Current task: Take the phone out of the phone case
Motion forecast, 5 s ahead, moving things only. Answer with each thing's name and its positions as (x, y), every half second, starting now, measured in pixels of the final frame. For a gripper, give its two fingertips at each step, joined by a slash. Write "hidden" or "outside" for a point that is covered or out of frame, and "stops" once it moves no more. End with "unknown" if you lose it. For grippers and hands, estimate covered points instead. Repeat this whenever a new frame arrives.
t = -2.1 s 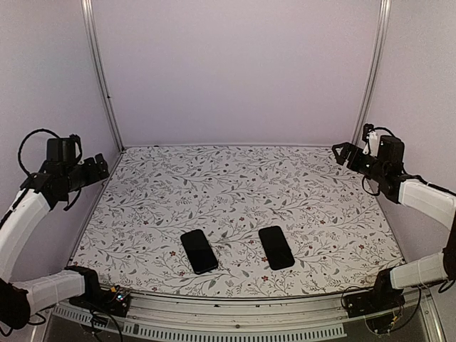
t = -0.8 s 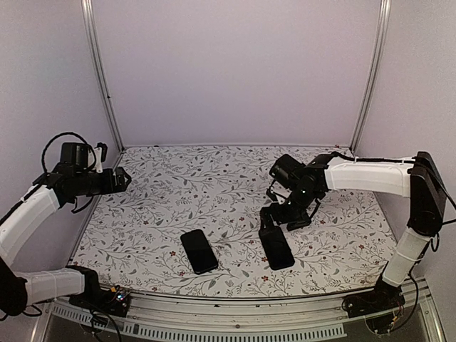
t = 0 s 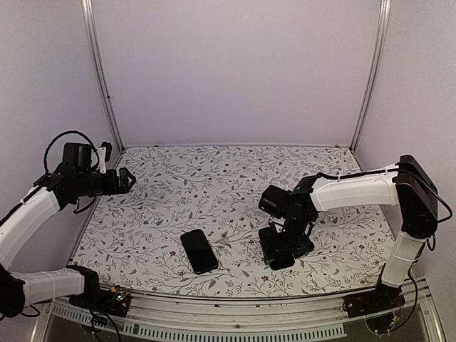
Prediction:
black phone in black case: (276, 247) (276, 247) (276, 247) (276, 247) (274, 244) (265, 225) (251, 200) (248, 195) (246, 191) (244, 190) (232, 159)
robot's left gripper: (113, 183)/(136, 180) (114, 183)/(137, 180) (113, 183)/(137, 180) (114, 182)/(137, 180) (118, 183)/(141, 181) (170, 179)/(182, 178) (211, 167)/(218, 165) (224, 169)/(233, 166) (232, 170)/(237, 169) (235, 170)/(236, 170) (211, 129)/(212, 129)
robot's right gripper: (266, 263)/(295, 257) (267, 269)/(297, 262) (270, 267)/(295, 261) (266, 265)/(294, 258) (268, 263)/(291, 257) (260, 239)/(282, 231) (248, 220)/(270, 209) (244, 218)/(265, 206) (242, 212)/(264, 200) (236, 204)/(264, 190) (266, 160)/(276, 155)

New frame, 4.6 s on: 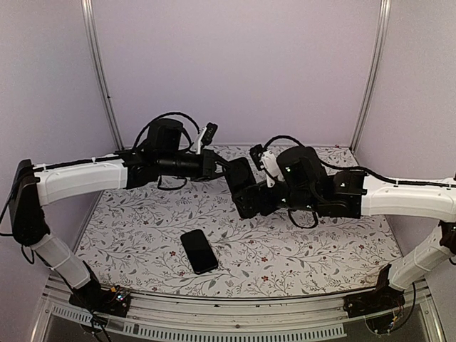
black phone in black case: (242, 187) (229, 152) (227, 141) (227, 138) (226, 139) (227, 140) (228, 141) (228, 141) (229, 141) (232, 143) (232, 145)
robot's left gripper: (233, 169)/(234, 168) (211, 125)/(212, 125) (209, 115)/(209, 115) (210, 116)/(210, 115) (210, 117)/(209, 117) (209, 117)/(208, 116) (212, 118)/(211, 118) (211, 118)/(211, 118) (211, 117)/(210, 116) (215, 117)/(214, 117) (216, 116)/(214, 116)
robot's right gripper: (234, 197)/(261, 185) (269, 158)/(275, 153) (267, 169)/(264, 163) (261, 160)/(259, 157) (257, 162)/(256, 161) (258, 162)/(257, 162) (256, 164)/(254, 163) (260, 167)/(256, 165) (260, 167)/(258, 166) (266, 171)/(263, 170) (265, 172)/(262, 171)

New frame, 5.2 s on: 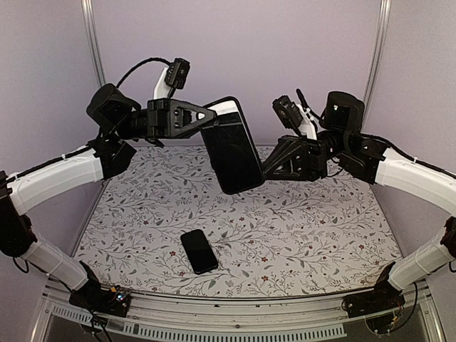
black phone in black case: (232, 145) (229, 151) (236, 175) (235, 174) (242, 176) (249, 182) (250, 184) (250, 183) (251, 162) (254, 131) (254, 131)
robot's left gripper: (217, 117)/(215, 116) (225, 116)/(224, 116) (242, 139)/(241, 138) (233, 144)/(233, 143) (244, 147)/(244, 146) (255, 153)/(255, 152) (256, 154)/(256, 153) (257, 156)/(256, 152) (230, 157)/(228, 155) (220, 155)/(216, 156) (222, 154)/(217, 156)
robot's right gripper: (263, 174)/(260, 172) (251, 178)/(250, 177) (254, 139)/(254, 139) (259, 150)/(275, 144) (275, 154)/(277, 153) (269, 152)/(270, 153) (266, 161)/(266, 161) (265, 163)/(265, 163) (270, 141)/(270, 142) (280, 112)/(280, 112) (280, 112)/(279, 113)

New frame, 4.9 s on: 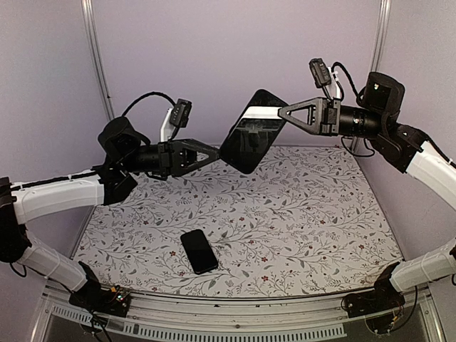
black phone in black case: (254, 131) (254, 133) (253, 134) (252, 136) (254, 139) (256, 142) (257, 139) (256, 142) (259, 131) (261, 126) (263, 122)
robot's left gripper: (221, 154)/(216, 156) (225, 153)/(221, 155) (222, 155)/(220, 156) (217, 164)/(214, 165) (218, 167)/(215, 168) (227, 167)/(225, 168) (226, 159)/(226, 161) (214, 145)/(214, 170) (224, 136)/(214, 161) (233, 134)/(225, 150) (239, 137)/(232, 152)
robot's right gripper: (280, 112)/(279, 113) (279, 113)/(279, 114) (279, 112)/(279, 113) (279, 117)/(277, 117) (279, 119)/(277, 119) (281, 118)/(279, 120) (280, 116)/(278, 118) (280, 123)/(278, 125) (287, 105)/(286, 107) (289, 104)/(287, 106) (290, 100)/(288, 102)

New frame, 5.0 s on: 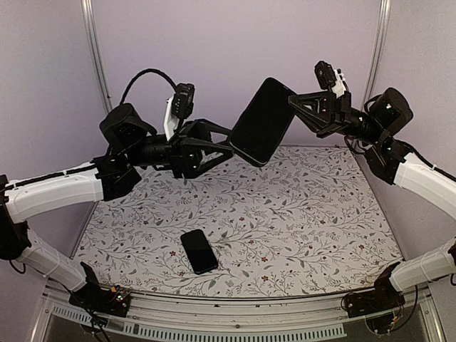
black phone in black case: (263, 122) (263, 122) (263, 118) (259, 124) (263, 113) (254, 137) (256, 138) stops
robot's left gripper: (239, 137)/(232, 152) (239, 135)/(234, 151) (238, 138)/(235, 148) (235, 146)/(234, 150) (236, 137)/(237, 139) (229, 155)/(232, 157) (202, 150)/(211, 153) (213, 149)/(213, 142) (222, 157)/(220, 150) (225, 158)/(221, 151) (229, 159)/(225, 153)
robot's right gripper: (290, 100)/(288, 102) (290, 100)/(289, 102) (290, 99)/(289, 101) (286, 105)/(284, 108) (289, 97)/(287, 99) (279, 117)/(278, 120) stops

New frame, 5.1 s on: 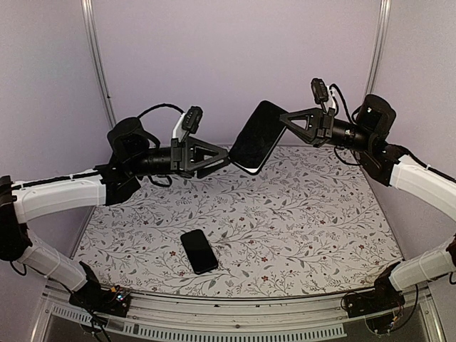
black phone in black case: (259, 138) (258, 135) (257, 134) (255, 135) (254, 141) (242, 149) (232, 155) (231, 152) (231, 151) (232, 150) (231, 147)
robot's left gripper: (230, 160)/(226, 154) (233, 158)/(230, 154) (239, 155)/(237, 152) (244, 152)/(243, 151) (243, 155)/(243, 154) (238, 162)/(238, 159) (232, 156)/(231, 154) (232, 156)/(231, 153) (232, 155)/(232, 152) (233, 153)/(233, 151) (232, 150)/(231, 148)
robot's right gripper: (282, 118)/(281, 119) (281, 116)/(280, 118) (277, 117)/(277, 119) (275, 118)/(275, 119) (271, 132)/(277, 138) (267, 168)/(273, 171) (244, 169)/(250, 177) (236, 164)/(241, 172) (234, 162)/(238, 169) (236, 161)/(237, 163) (235, 156)/(236, 158)

